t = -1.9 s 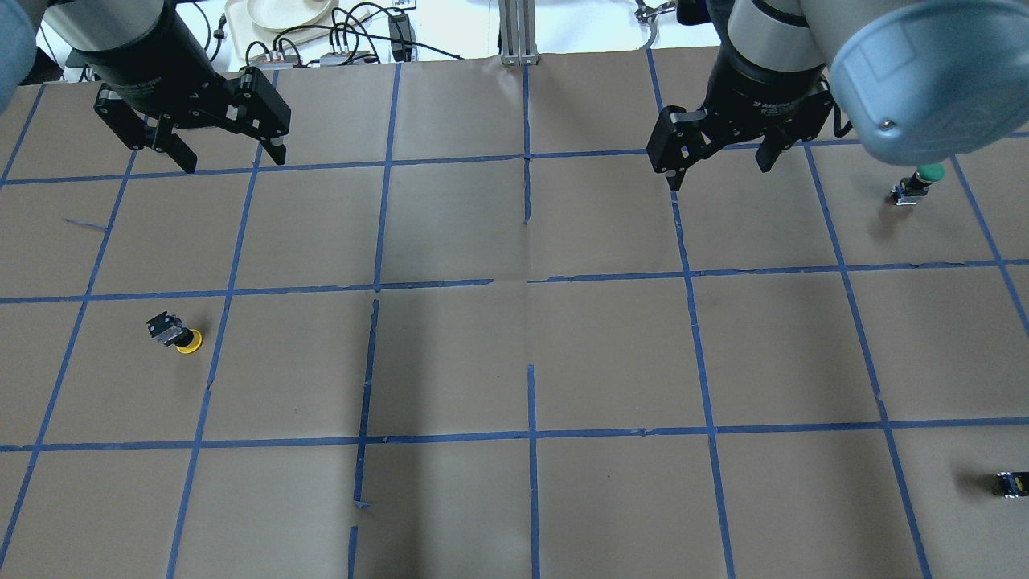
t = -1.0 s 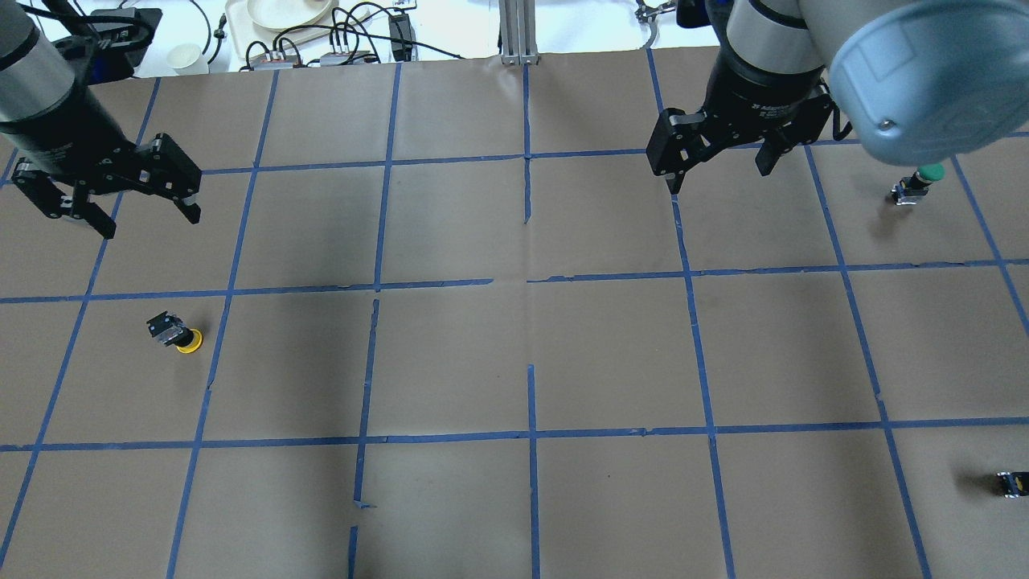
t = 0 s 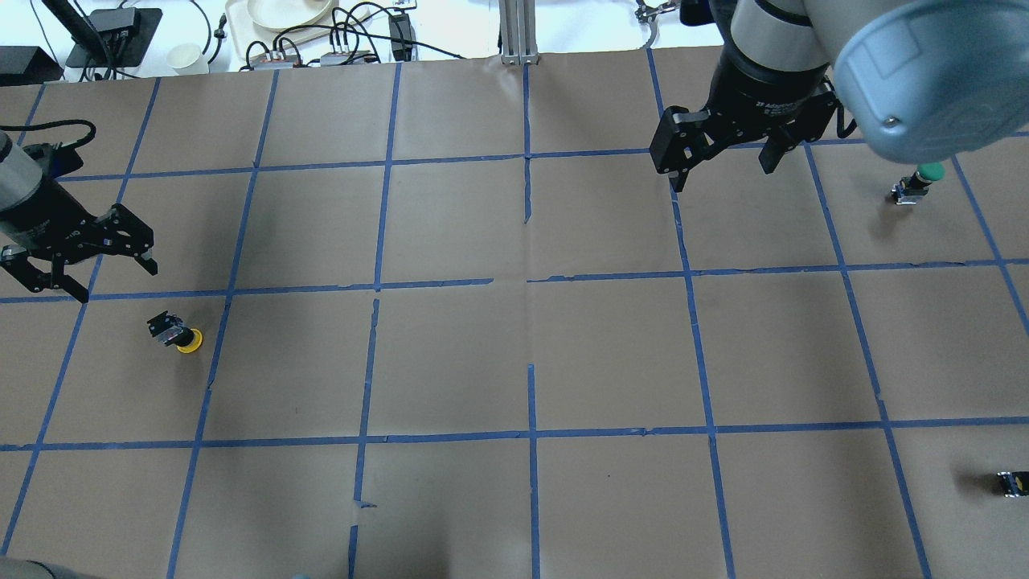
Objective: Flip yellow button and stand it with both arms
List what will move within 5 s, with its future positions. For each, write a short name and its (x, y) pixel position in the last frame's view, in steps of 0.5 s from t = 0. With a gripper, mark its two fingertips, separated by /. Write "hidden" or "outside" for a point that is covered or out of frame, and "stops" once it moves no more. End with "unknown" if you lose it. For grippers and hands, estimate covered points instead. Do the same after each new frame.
yellow push button: (175, 333) (175, 333) (175, 333) (174, 323) (173, 306) (229, 267) (329, 211) (440, 146) (463, 115) (487, 84) (509, 68)
robot's left gripper: (88, 296)/(152, 271) (116, 320)/(176, 297) (135, 330)/(188, 309) (148, 332)/(185, 317) (157, 316)/(182, 305) (178, 269)/(199, 256) (323, 213)/(335, 192) (423, 145)/(429, 113) (450, 106)/(448, 65) (464, 81)/(457, 35) (492, 89)/(486, 42)
robot's right gripper: (678, 185)/(761, 169) (682, 185)/(765, 168) (684, 184)/(767, 168) (684, 185)/(767, 168) (684, 181)/(767, 165) (685, 176)/(769, 159) (684, 172)/(769, 156) (705, 163)/(791, 148) (806, 125)/(881, 146) (861, 70)/(882, 145) (799, 25)/(783, 122)

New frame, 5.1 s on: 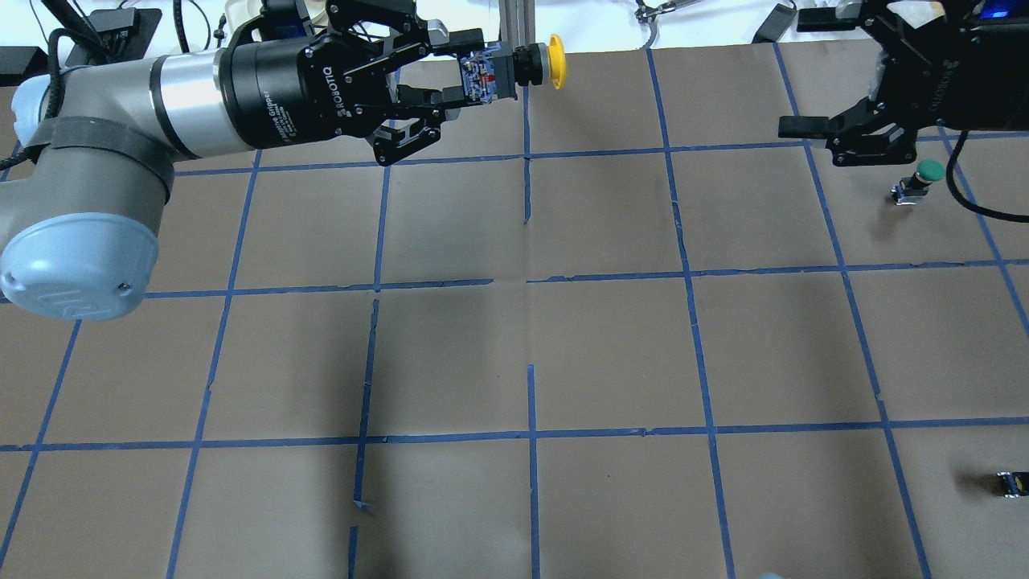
yellow push button: (511, 69) (514, 70) (514, 69) (513, 64) (513, 65) (513, 67) (513, 69) (513, 69) (528, 117) (585, 204) (697, 274)
robot's left gripper: (493, 90)/(487, 43) (496, 91)/(490, 45) (496, 88)/(490, 42) (495, 84)/(489, 37) (495, 85)/(488, 38) (495, 87)/(489, 41) (496, 88)/(489, 42) (496, 93)/(489, 44) (486, 118)/(472, 24) (469, 165)/(474, 85) (429, 206)/(457, 153)
robot's right gripper: (789, 25)/(773, 124) (702, 4)/(686, 114) (619, 12)/(612, 124) (591, 7)/(587, 117) outside/(568, 103) (546, 7)/(548, 110) (531, 37)/(534, 86) (531, 35)/(534, 84) (534, 60)/(539, 106) (581, 187)/(600, 207) (696, 269)/(717, 262)

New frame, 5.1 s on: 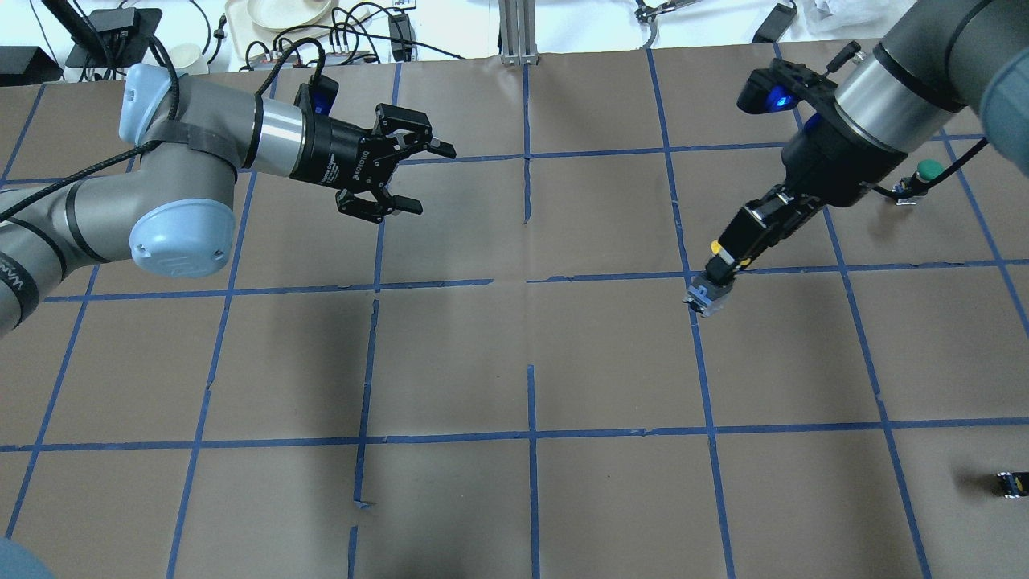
yellow push button: (711, 280) (852, 296) (904, 302) (948, 308) (985, 313) (990, 328) (994, 345) (987, 336) stops
robot's left gripper: (423, 205)/(452, 154) (351, 184)/(396, 144) (267, 198)/(331, 174) (219, 206)/(293, 186) (205, 203)/(280, 186) (195, 196)/(272, 180) (189, 189)/(266, 173) (189, 188)/(266, 171) stops
robot's right gripper: (713, 274)/(733, 265) (855, 297)/(863, 277) (953, 313)/(948, 286) (1000, 319)/(981, 292) (1006, 316)/(975, 298) (1021, 331)/(988, 323) (1020, 348)/(988, 341) (1011, 333)/(981, 326) (1021, 328)/(967, 315) outside/(982, 279) outside/(967, 168)

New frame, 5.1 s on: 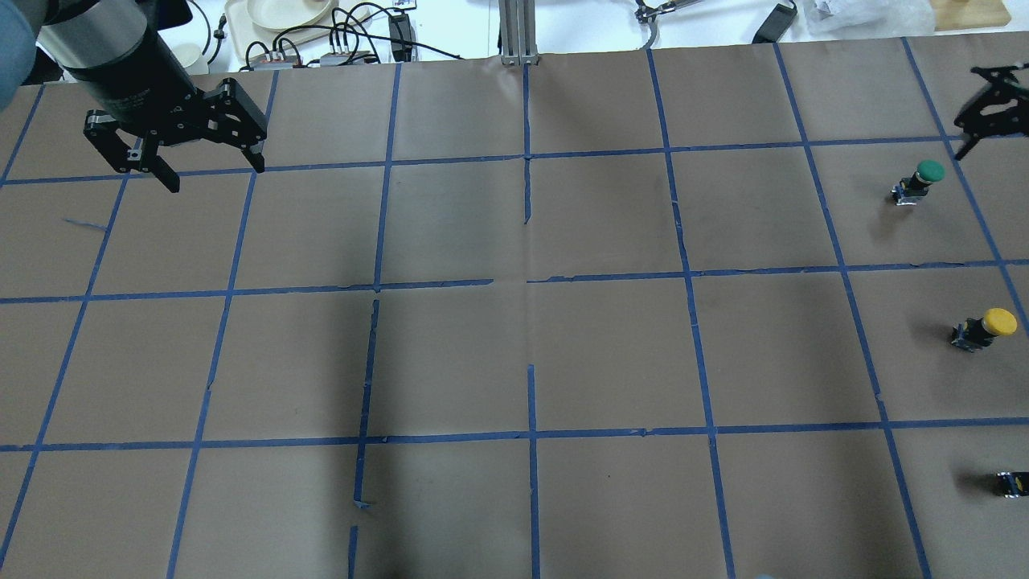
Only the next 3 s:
robot's right gripper: outside/(962, 156) (931, 149)/(874, 94) (817, 114)/(833, 54) (742, 97)/(801, 63) (668, 104)/(741, 86) (647, 118)/(726, 108) (675, 147)/(760, 137)

